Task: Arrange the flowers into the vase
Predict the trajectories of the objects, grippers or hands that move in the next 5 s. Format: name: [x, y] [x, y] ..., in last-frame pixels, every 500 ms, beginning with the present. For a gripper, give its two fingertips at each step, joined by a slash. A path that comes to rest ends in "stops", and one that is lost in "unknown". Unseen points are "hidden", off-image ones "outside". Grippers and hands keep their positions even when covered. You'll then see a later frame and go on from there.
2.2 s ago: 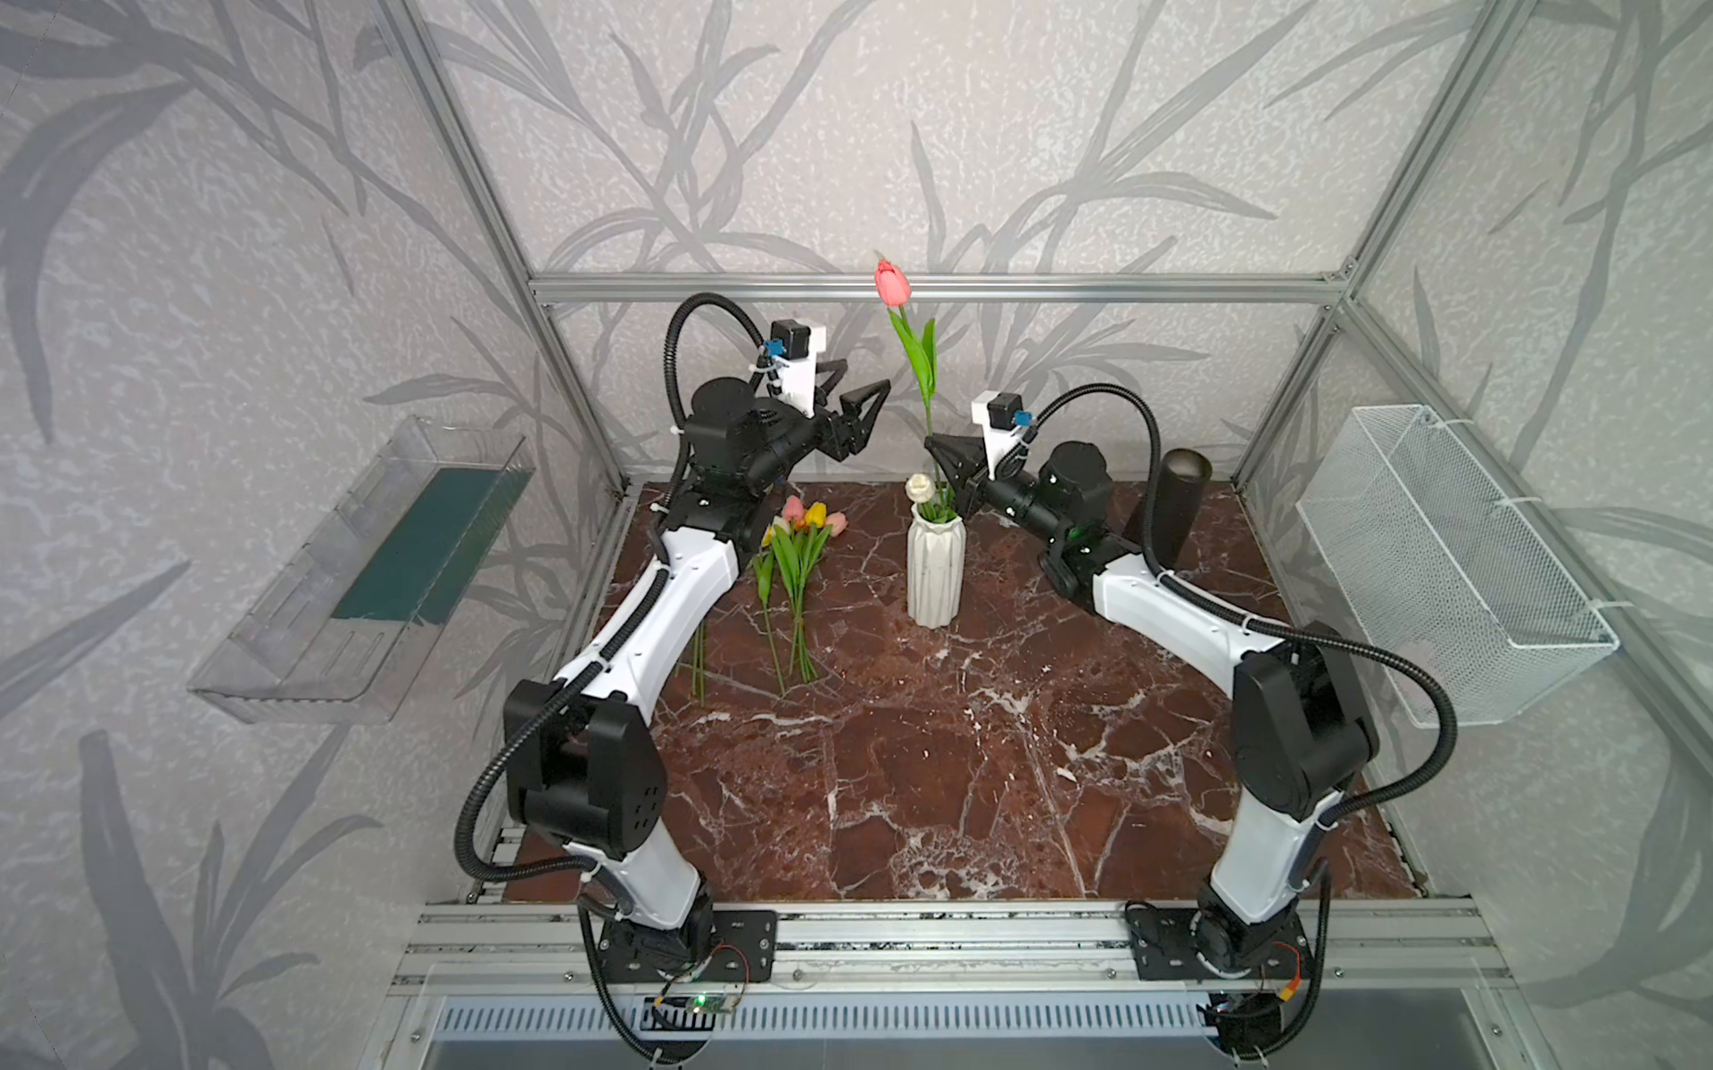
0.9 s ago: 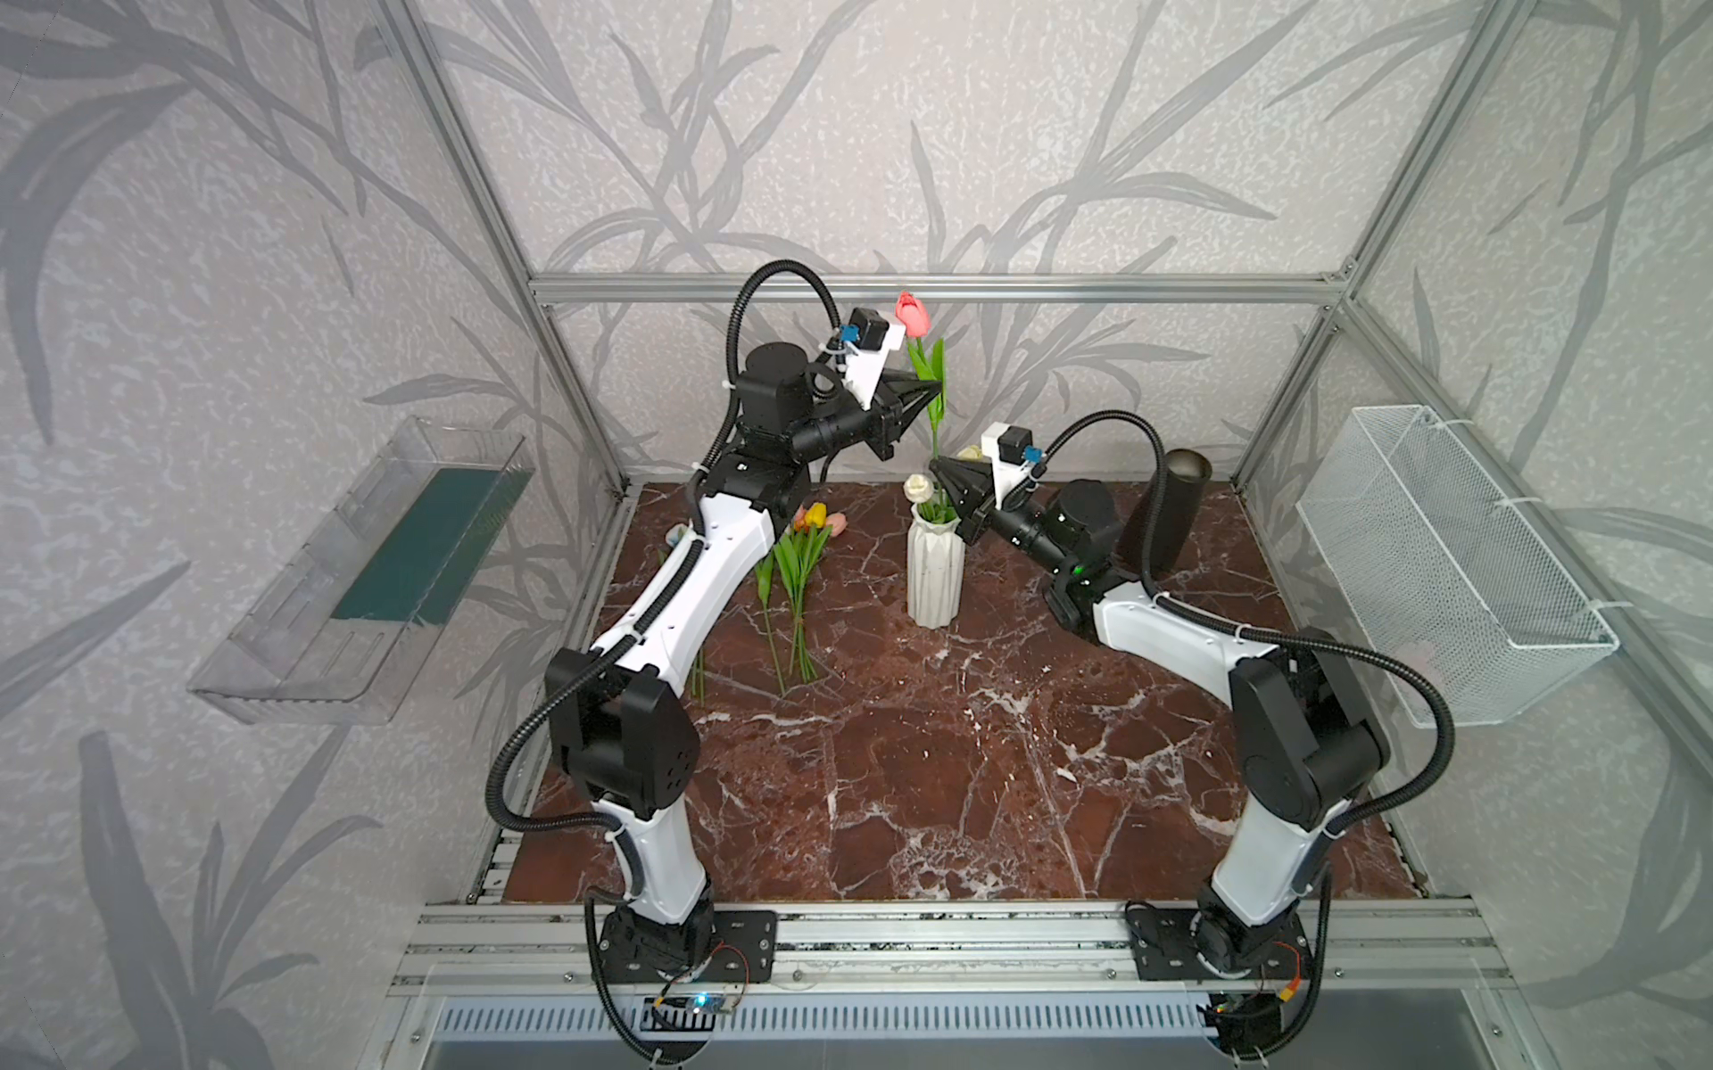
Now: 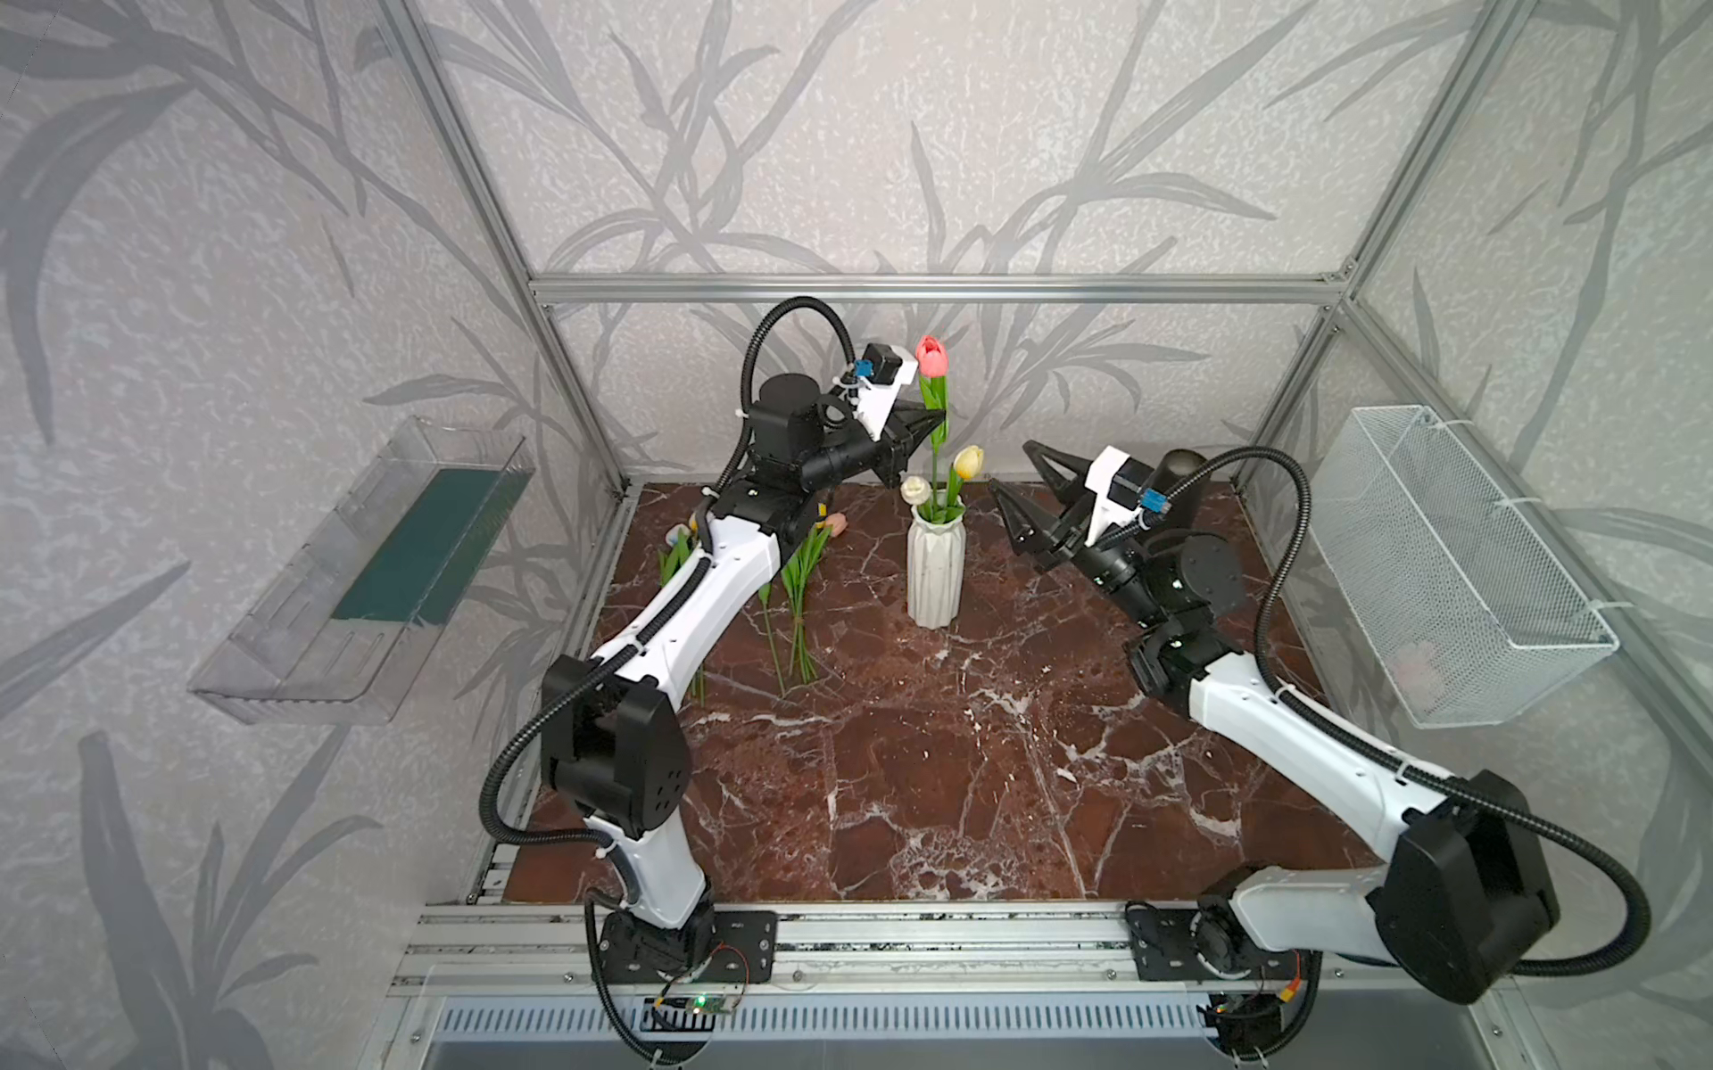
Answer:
pink tulip: [934, 441] [942, 495] stops
white tulip: [701, 591] [701, 591] [701, 591] [701, 591] [701, 591] [701, 591] [701, 591] [701, 591] [701, 591] [703, 587] [725, 549]
blue tulip: [715, 591] [715, 591] [715, 591] [715, 591] [715, 591] [715, 591] [715, 591] [715, 591] [715, 591] [712, 580] [728, 536]
robot's left gripper: [942, 411]/[944, 413] [944, 445]/[955, 458] [907, 415]/[936, 447] [745, 539]/[786, 534] [696, 586]/[719, 579] [692, 601]/[705, 598] [698, 604]/[703, 603] [698, 591]/[698, 591] [686, 586]/[704, 581] [703, 606]/[704, 605] [721, 577]/[721, 577]
robot's right gripper: [993, 477]/[1027, 443] [993, 493]/[1027, 460] [1003, 489]/[1039, 463] [999, 591]/[1029, 571] [975, 666]/[1003, 640] stops

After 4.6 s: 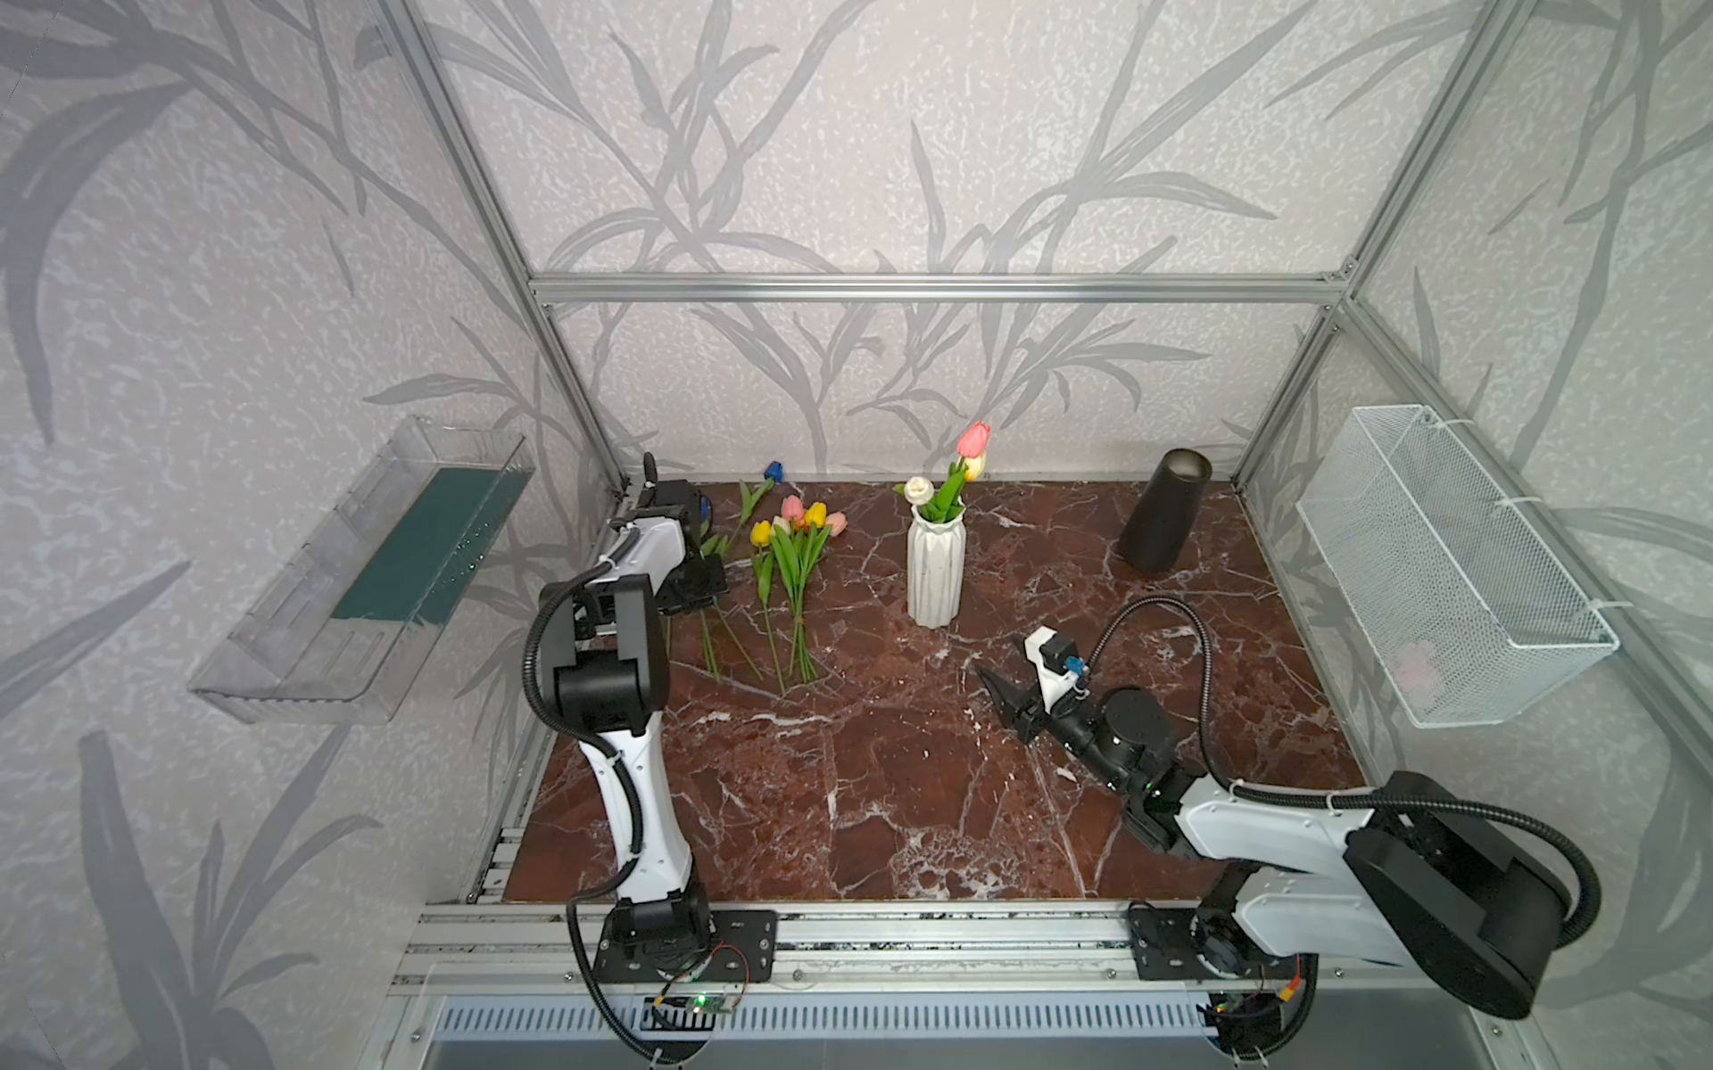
white tulip: [704, 586] [728, 543] [775, 498] [802, 509] [800, 570] [800, 578] [800, 586] [811, 634] [817, 638] [822, 642] [820, 580]
blue tulip: [712, 578] [731, 530] [781, 478] [808, 488] [803, 555] [804, 564] [805, 572] [806, 616] stops
robot's left gripper: [702, 604]/[703, 604] [731, 574]/[731, 574] [807, 506]/[808, 506] [815, 545]/[815, 545] [812, 610]/[812, 610] [814, 613]/[815, 613] [814, 617]/[815, 617] [799, 627]/[808, 625] [805, 640]/[815, 638] [825, 656]/[826, 656] [823, 615]/[823, 615]
robot's right gripper: [977, 663]/[1010, 636] [977, 663]/[1010, 636] [980, 653]/[1022, 621] [985, 559]/[1026, 532] [925, 537]/[966, 497] [907, 507]/[947, 472] [916, 486]/[937, 469] stops

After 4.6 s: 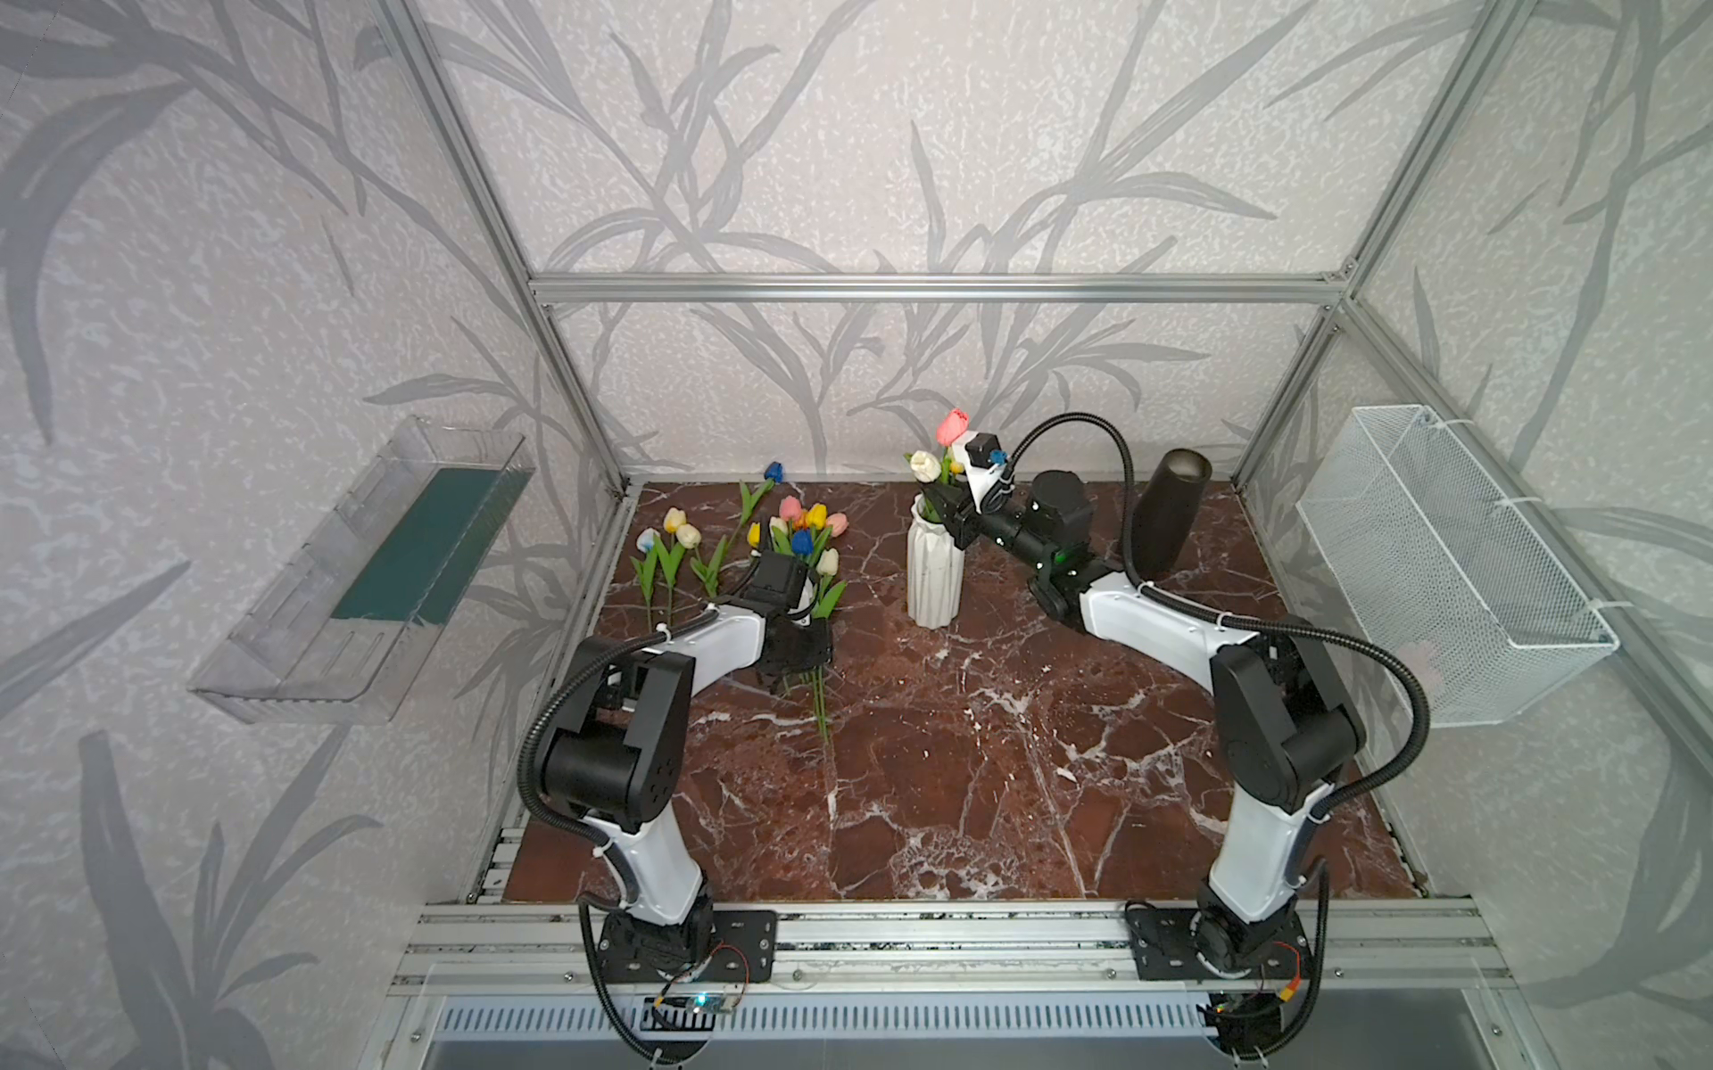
white tulip: [822, 642] [819, 564] [816, 487] [877, 382] [903, 387] [921, 420] [921, 460] [926, 503] [929, 522] stops
robot's left gripper: [825, 655]/[825, 655] [824, 604]/[824, 604] [825, 527]/[825, 527] [879, 413]/[879, 413] [911, 424]/[911, 424] [924, 459]/[924, 459] [928, 499]/[928, 499] [907, 500]/[921, 507] [820, 539]/[841, 539] [809, 619]/[829, 616] [811, 636]/[821, 634]

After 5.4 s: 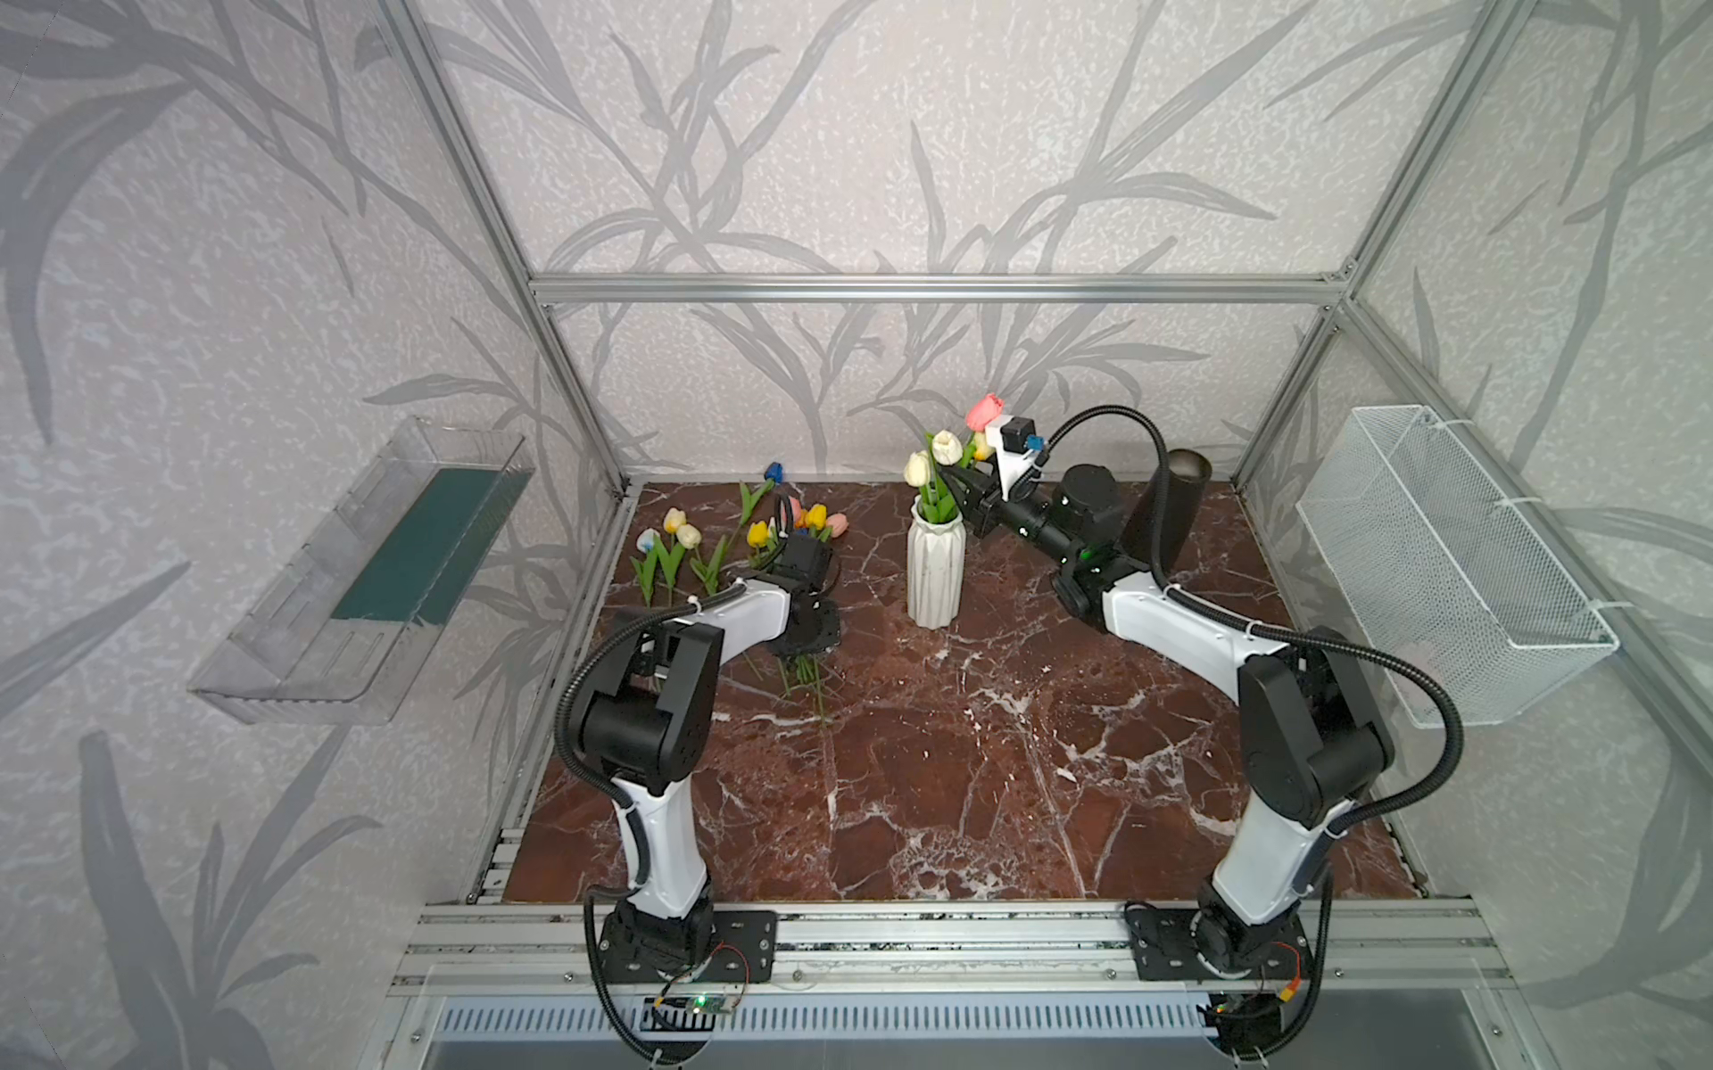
blue tulip: [808, 623] [808, 572] [832, 415] [873, 374] [880, 376] [899, 401] [918, 433] [925, 484] [926, 512] stops
robot's left gripper: [818, 639]/[820, 639] [820, 594]/[820, 594] [856, 449]/[856, 449] [898, 410]/[898, 410] [904, 407]/[904, 407] [920, 437]/[920, 437] [932, 471]/[932, 471] [940, 500]/[944, 502] [921, 506]/[934, 512] [886, 523]/[906, 531] [834, 532]/[862, 536]
robot's right gripper: [939, 459]/[953, 448] [939, 459]/[953, 448] [940, 459]/[953, 448] [940, 458]/[954, 447] [940, 457]/[954, 445] [941, 455]/[955, 444] [942, 456]/[958, 444] [942, 459]/[958, 446] [939, 480]/[954, 466] [928, 511]/[956, 480] [958, 519]/[998, 476]

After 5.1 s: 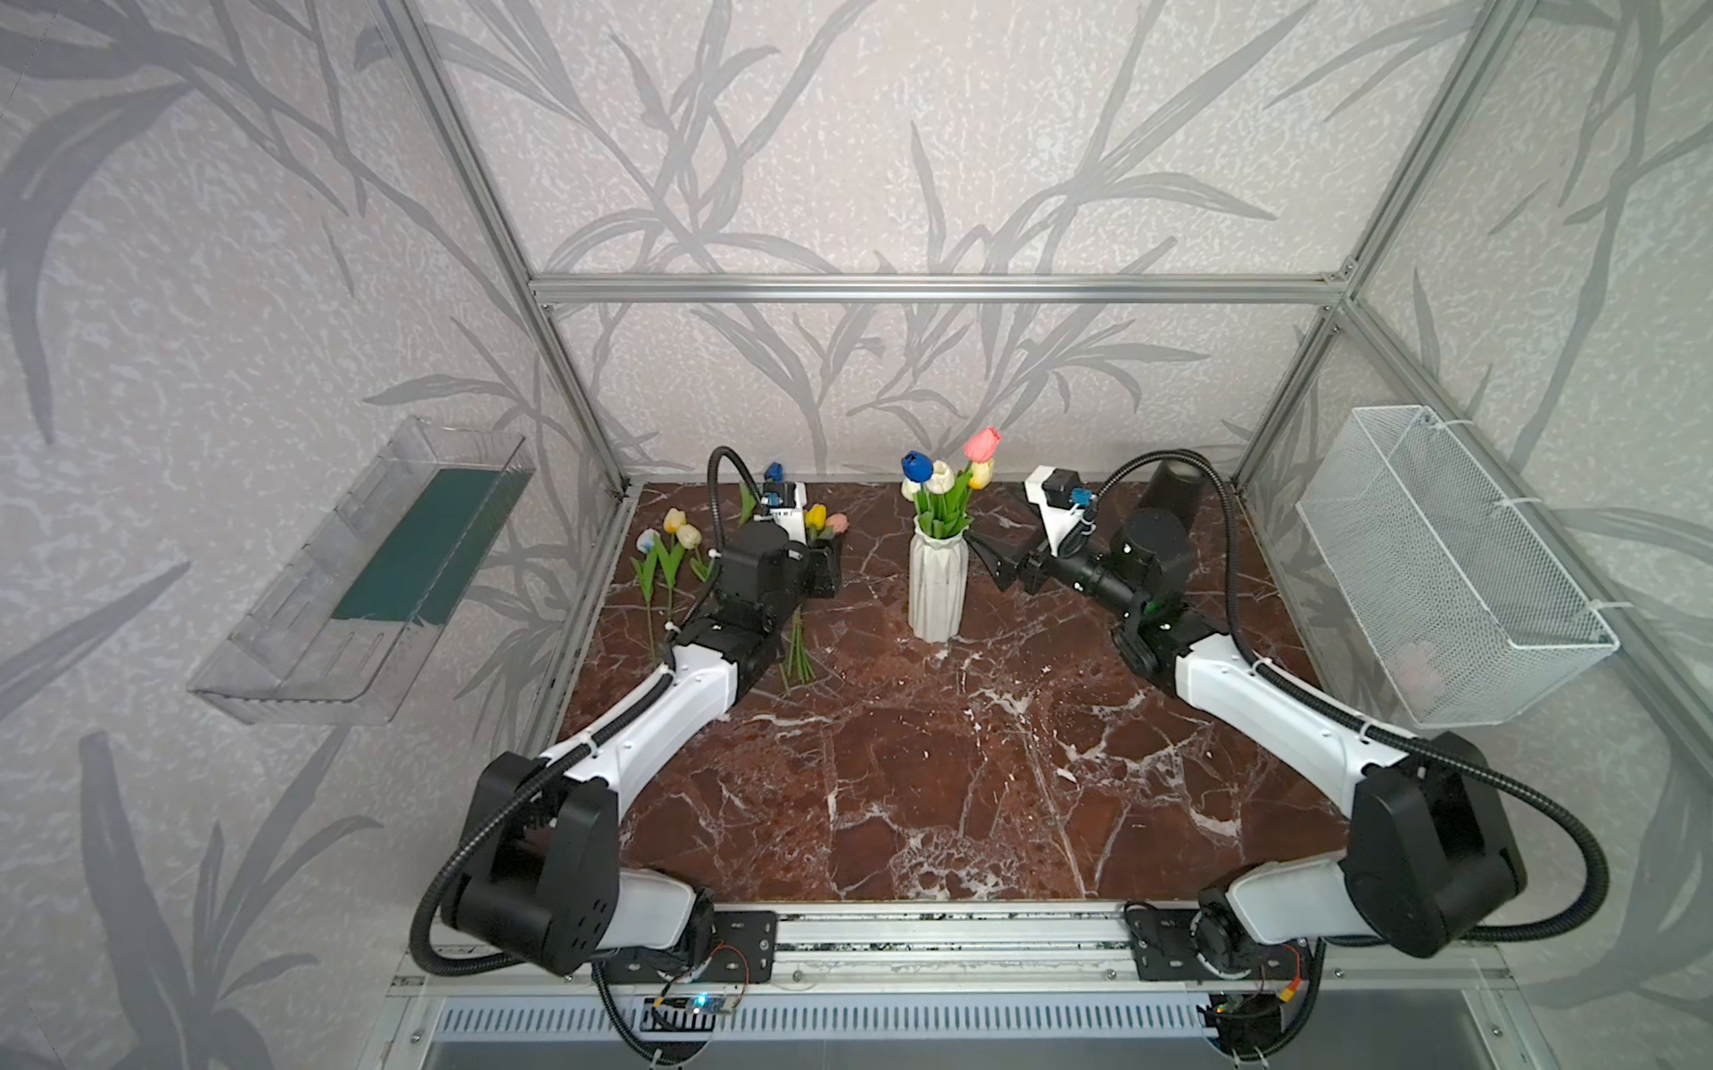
bright yellow tulip: [768, 594] [768, 594] [768, 594] [764, 596] [749, 580] [736, 523] [772, 468] [861, 434] [907, 424] [940, 446] [951, 471]
robot's left gripper: [816, 535]/[845, 536] [760, 603]/[781, 598] [750, 601]/[774, 595] [761, 611]/[764, 611] [751, 596]/[751, 596] [723, 562]/[723, 562] [801, 515]/[801, 515] [902, 465]/[902, 465] [912, 438]/[913, 438] [941, 462]/[941, 462] [948, 484]/[948, 484]
robot's right gripper: [966, 527]/[1006, 484] [985, 618]/[1029, 580] [983, 634]/[1028, 595] [1001, 633]/[1050, 595] [1020, 653]/[1070, 619] [1019, 657]/[1068, 624] [1011, 649]/[1059, 614] [1012, 626]/[1062, 589] stops

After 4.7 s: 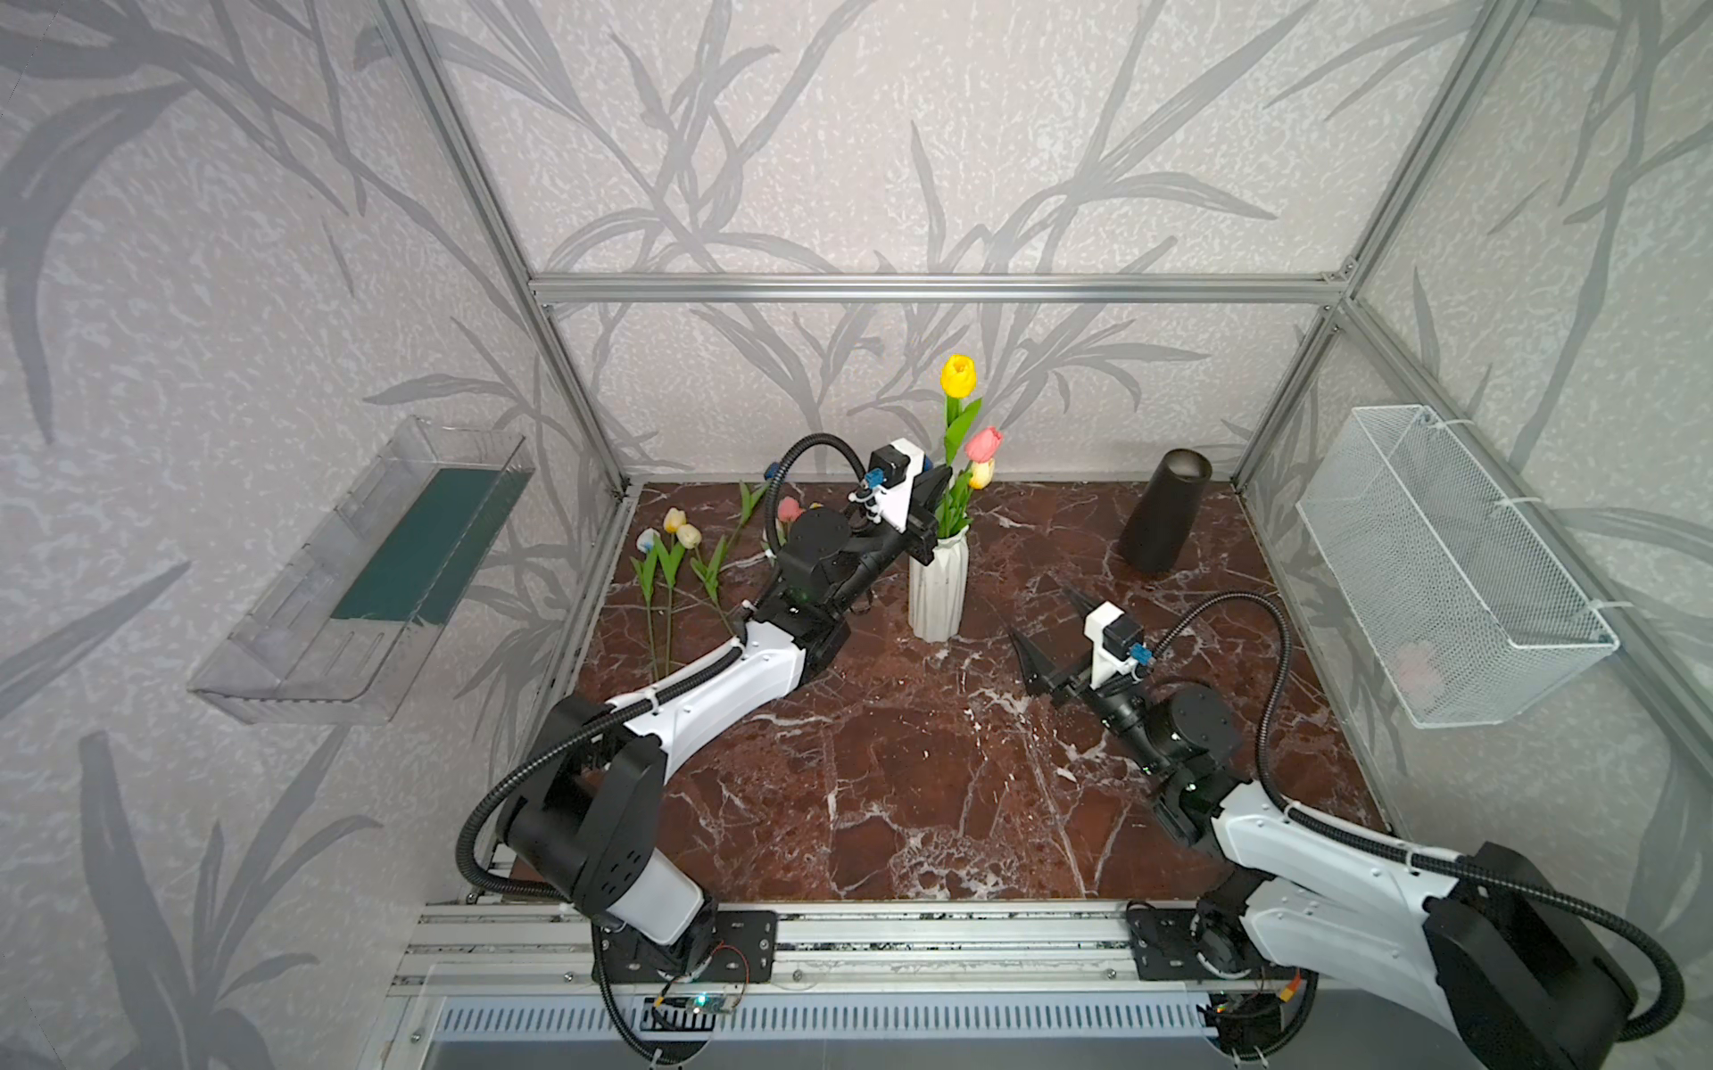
white ribbed vase: [937, 580] [937, 580] [937, 580] [937, 580] [932, 572] [930, 527] [934, 491] stops
pink tulip: [958, 508] [958, 508] [958, 508] [958, 508] [953, 499] [949, 454] [951, 417] [956, 401] stops
white tulip: [926, 538] [926, 538] [926, 538] [926, 538] [921, 530] [920, 486] [924, 447] [929, 431] stops
blue tulip: [926, 522] [926, 522] [926, 522] [926, 522] [921, 514] [920, 470] [924, 431] [929, 415] stops
bright yellow tulip: [953, 455] [950, 481] [942, 508] [929, 535] [924, 529] [921, 484] [924, 444] [929, 425] stops
cream tulip: [939, 530] [939, 530] [939, 530] [939, 530] [933, 520] [930, 475] [935, 438] [939, 423] stops
pale yellow tulip: [956, 524] [956, 524] [956, 524] [956, 524] [951, 515] [947, 471] [950, 435] [953, 420] stops
robot's left gripper: [946, 467]/[946, 467] [947, 501]/[948, 501] [936, 515]/[948, 522] [902, 530]/[931, 549] [847, 601]/[895, 626] [822, 601]/[874, 620] [818, 597]/[871, 617] [821, 591]/[875, 611] [828, 541]/[895, 567] [869, 542]/[928, 574] [871, 548]/[930, 580]
robot's right gripper: [1012, 623]/[1064, 586] [1006, 625]/[1057, 589] [985, 609]/[1036, 574] [936, 583]/[985, 546] [907, 566]/[948, 532] [906, 517]/[938, 489] [909, 463]/[941, 438] [918, 491]/[958, 462] [1034, 449]/[1094, 435] [1155, 473]/[1217, 482] [1149, 474]/[1208, 483]

